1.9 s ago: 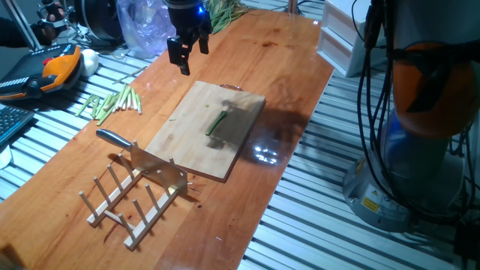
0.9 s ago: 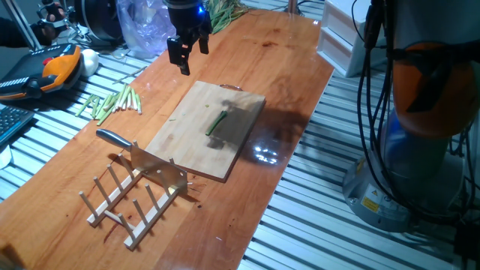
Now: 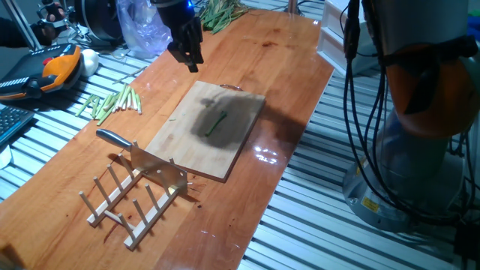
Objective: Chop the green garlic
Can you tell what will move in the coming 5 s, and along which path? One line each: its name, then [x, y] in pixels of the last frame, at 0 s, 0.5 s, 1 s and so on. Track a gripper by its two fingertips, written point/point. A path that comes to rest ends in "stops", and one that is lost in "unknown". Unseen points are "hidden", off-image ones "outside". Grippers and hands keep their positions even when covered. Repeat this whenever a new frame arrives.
gripper: [193, 72]/[199, 62] [196, 68]/[196, 67] [196, 67]/[196, 67] [196, 67]/[196, 67] [196, 67]/[196, 67] [195, 67]/[195, 67] [171, 72]/[174, 70] [167, 96]/[169, 94] [157, 112]/[157, 112] [143, 128]/[144, 127] [137, 141]/[149, 132]

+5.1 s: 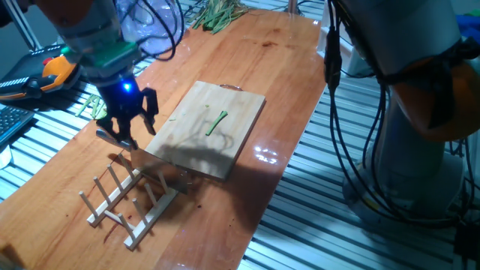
steel cleaver: [149, 163] [149, 163] [149, 163] [149, 163] [149, 163] [149, 162] [145, 157] [151, 146] [155, 121] [164, 120] [188, 116]
gripper: [135, 145]/[150, 134] [132, 157]/[148, 144] [133, 160]/[149, 148] [134, 163]/[148, 153] [137, 162]/[146, 156] [140, 160]/[143, 158] [139, 154]/[140, 153] [144, 138]/[145, 138] [147, 115]/[148, 114] [157, 114]/[158, 114] [180, 112]/[180, 111]

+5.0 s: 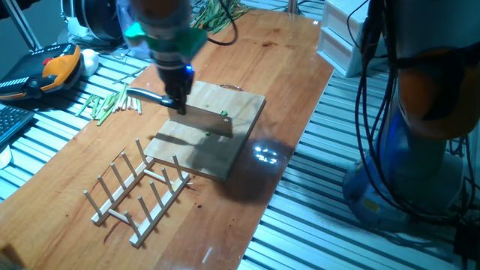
steel cleaver: [188, 116] [181, 118] [180, 120] [180, 117] [186, 109] [201, 101] [203, 110] [205, 116] [205, 120] stops
gripper: [180, 112]/[180, 111] [174, 115]/[175, 114] [171, 116]/[172, 116] [171, 116]/[172, 115] [177, 105]/[177, 105] [193, 98]/[193, 98] [195, 108]/[195, 107] [197, 113]/[198, 113] [198, 117]/[198, 116] stops

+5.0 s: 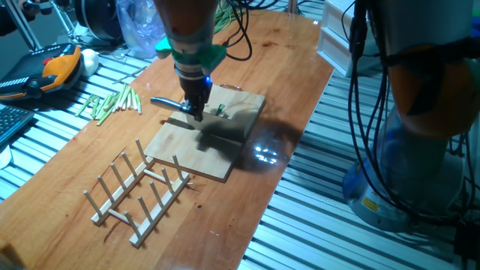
steel cleaver: [205, 123] [201, 119] [206, 117] [205, 117] [203, 115] [200, 113] [198, 117] [203, 115] [203, 117] [199, 118] [195, 115]
green garlic stalk: [213, 121] [215, 124] [215, 124] [214, 124] [212, 124] [211, 124] [211, 124] [211, 124] [210, 123] [207, 120] [203, 125]
gripper: [197, 120]/[198, 119] [192, 115]/[192, 115] [198, 113]/[198, 112] [198, 117]/[199, 116] [195, 116]/[195, 116] [190, 110]/[190, 110] [190, 112]/[190, 112] [193, 112]/[193, 111] [196, 114]/[196, 114] [195, 115]/[196, 115] [188, 118]/[188, 117]

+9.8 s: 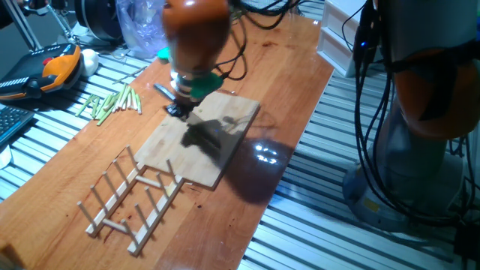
steel cleaver: [190, 120] [192, 116] [193, 114] [195, 112] [193, 112] [195, 113] [204, 117] [210, 117] stops
gripper: [187, 117]/[187, 116] [186, 115]/[186, 114] [186, 110]/[186, 109] [185, 111]/[185, 110] [183, 111]/[183, 111] [185, 117]/[185, 116] [194, 118]/[194, 118] [200, 120]/[200, 119] [201, 123]/[201, 122] stops

